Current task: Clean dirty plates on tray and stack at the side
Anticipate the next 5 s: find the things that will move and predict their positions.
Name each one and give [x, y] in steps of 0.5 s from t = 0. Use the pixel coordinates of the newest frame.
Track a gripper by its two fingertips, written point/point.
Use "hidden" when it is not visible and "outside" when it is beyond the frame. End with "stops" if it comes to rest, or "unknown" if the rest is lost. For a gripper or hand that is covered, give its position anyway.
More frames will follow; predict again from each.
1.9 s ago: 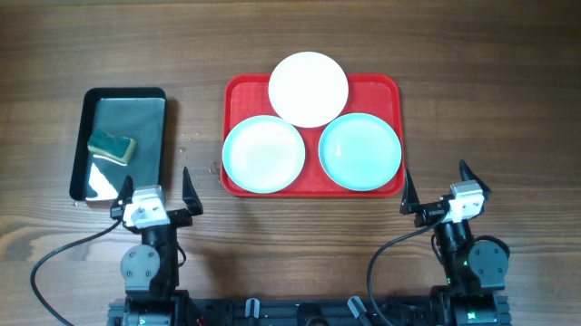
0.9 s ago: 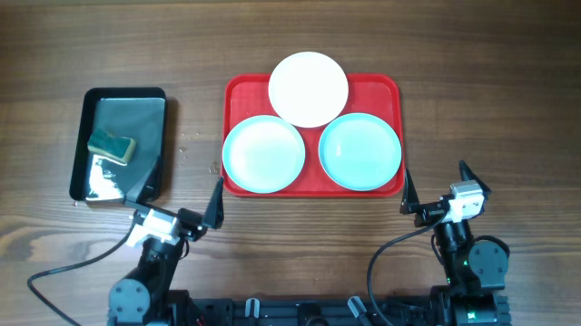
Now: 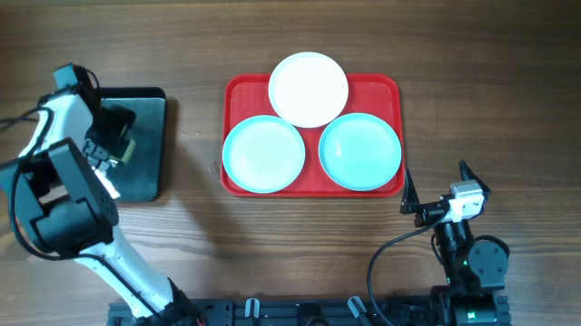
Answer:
green and yellow sponge: [113, 147] [117, 141] [118, 139] [115, 133] [107, 117] [165, 115] [244, 151] [257, 160] stops
robot's left gripper: [107, 160]/[128, 126] [108, 139]/[113, 131] [136, 144]/[141, 131] [111, 148]/[126, 117] [97, 108]/[97, 108] [127, 99]/[127, 98] [267, 149]/[267, 148] [235, 139]/[256, 133] [195, 128]/[216, 117] [211, 136]/[231, 127] [259, 164]/[272, 161]
robot's right gripper: [407, 170]/[458, 161] [407, 170]/[458, 161] [407, 170]/[458, 161] [407, 170]/[458, 161] [407, 170]/[458, 161] [407, 170]/[458, 161] [407, 171]/[465, 141] [343, 92]/[380, 82] [293, 141]/[303, 137] [299, 147]/[300, 147] [300, 150]/[300, 150]

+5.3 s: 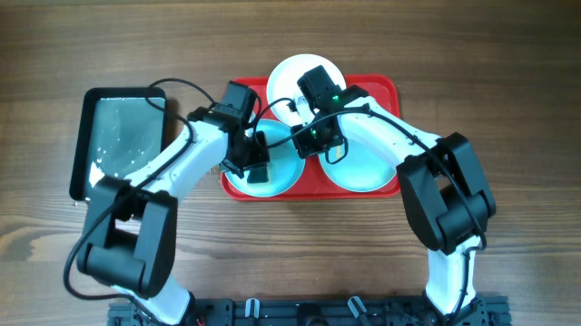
green and yellow sponge: [258, 165] [252, 153] [233, 142] hidden hidden [125, 131] [125, 131] [125, 131] [125, 131] [157, 124] [190, 122]
light blue plate: [264, 158] [262, 159] [261, 159] [266, 157] [262, 142] [251, 119] [255, 117] [422, 67] [441, 98] stops
white plate: [306, 91] [305, 93] [304, 94] [303, 95] [303, 95] [303, 95] [303, 95] [303, 95] [303, 95] [303, 95] [297, 102]
robot's left gripper: [253, 165]/[265, 162] [222, 157]/[222, 157] [232, 156]/[232, 156] [201, 133]/[201, 133] [135, 115]/[135, 115] [114, 120]/[114, 120] [114, 121]/[114, 120] [114, 121]/[114, 120] [114, 121]/[114, 121] [152, 111]/[152, 111] [179, 108]/[179, 108]
robot's right gripper: [300, 150]/[300, 150] [297, 153]/[297, 153] [298, 152]/[298, 152] [303, 139]/[303, 138] [304, 129]/[304, 129] [259, 89]/[260, 89] [259, 87]/[259, 86] [472, 64]/[473, 64] [475, 92]/[495, 99] [326, 92]/[355, 90] [329, 107]/[332, 107]

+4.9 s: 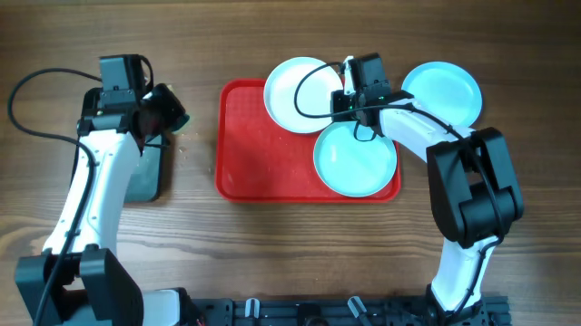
green and yellow sponge: [178, 121] [236, 123] [243, 131] [271, 139] hidden hidden hidden hidden hidden [264, 126] [275, 135]
white plate: [303, 95] [274, 131] [273, 132] [273, 133] [272, 130] [280, 104] [381, 76] [443, 78] [441, 96] stops
turquoise plate: [355, 158] [356, 159] [356, 159] [356, 159] [356, 159] [356, 159] [356, 159] [356, 159] [355, 159] [326, 152] [306, 146]
robot's left gripper: [171, 108]/[171, 108] [232, 116]/[232, 116] [242, 122]/[242, 122] [270, 133]/[270, 133] [227, 128]/[227, 128] [135, 102]/[135, 102] [133, 107]/[133, 107] [133, 107]/[133, 107] [133, 108]/[133, 107] [184, 99]/[184, 99] [297, 140]/[297, 140]
robot's right gripper: [334, 102]/[340, 102] [295, 118]/[310, 112] [301, 114]/[304, 111] [306, 119]/[306, 119] [304, 121]/[304, 121] [305, 63]/[306, 62] [328, 58]/[328, 58] [485, 83]/[497, 89] [368, 134]/[390, 125] [356, 136]/[357, 136] [342, 134]/[343, 134]

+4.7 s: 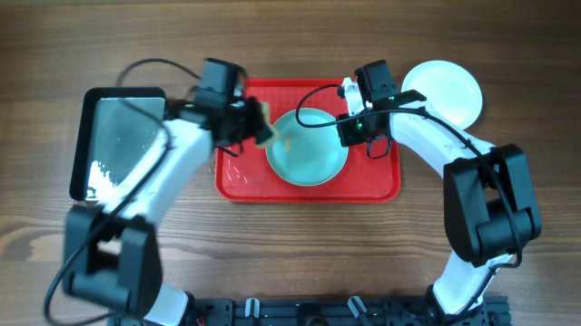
green and yellow sponge: [264, 126] [282, 141] [290, 143] [191, 143] [130, 141] [128, 138] stops
turquoise plate: [307, 147] [305, 146] [305, 149] [303, 145] [311, 126] [334, 101] [419, 86] [442, 95] stops
robot's left gripper: [259, 123]/[259, 122] [274, 135]/[274, 135] [291, 135]/[291, 135] [155, 97]/[156, 97] [106, 139]/[133, 107] [92, 121]/[120, 85] stops
robot's right gripper: [342, 133]/[342, 133] [340, 135]/[340, 135] [340, 137]/[341, 137] [338, 127]/[339, 127] [345, 114]/[346, 114] [312, 58]/[312, 57] [494, 61]/[495, 61] [466, 86]/[491, 100] [426, 139]/[458, 172] [405, 159]/[449, 148] [413, 166]/[457, 164]

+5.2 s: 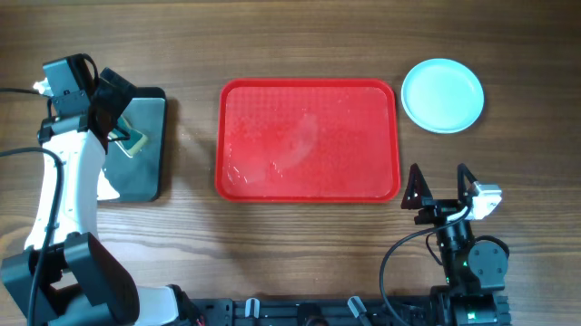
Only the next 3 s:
robot's left gripper: [93, 120]/[121, 85] [68, 137]/[103, 102] [124, 176]/[170, 160] [140, 176]/[187, 169] stops

